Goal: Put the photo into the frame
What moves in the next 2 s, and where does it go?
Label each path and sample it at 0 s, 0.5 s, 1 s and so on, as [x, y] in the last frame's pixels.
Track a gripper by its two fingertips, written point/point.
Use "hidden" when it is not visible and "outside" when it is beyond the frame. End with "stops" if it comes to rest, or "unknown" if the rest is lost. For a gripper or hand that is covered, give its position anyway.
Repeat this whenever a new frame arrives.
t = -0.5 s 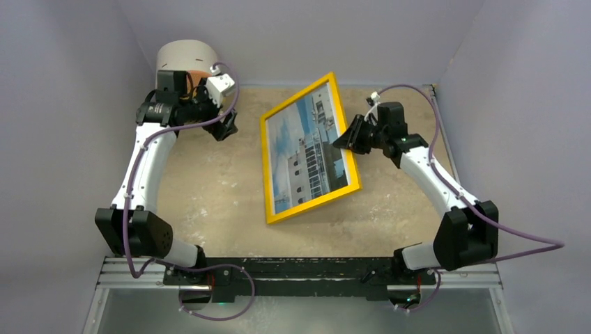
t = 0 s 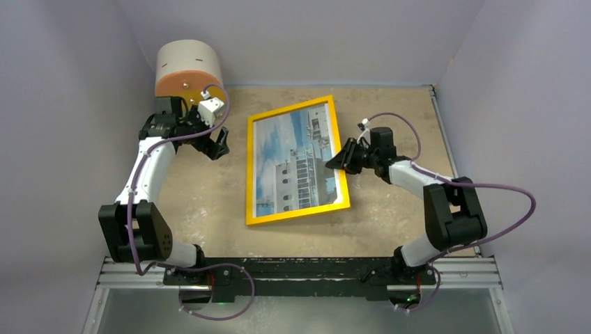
robot's left gripper: [210, 134]/[229, 150] [211, 137]/[230, 153] [208, 143]/[230, 153] [208, 154]/[232, 160] [213, 159]/[237, 168]
robot's right gripper: [327, 165]/[331, 168] [327, 177]/[339, 183] [346, 160]/[368, 166] [384, 161]/[407, 172] [386, 153]/[411, 162]

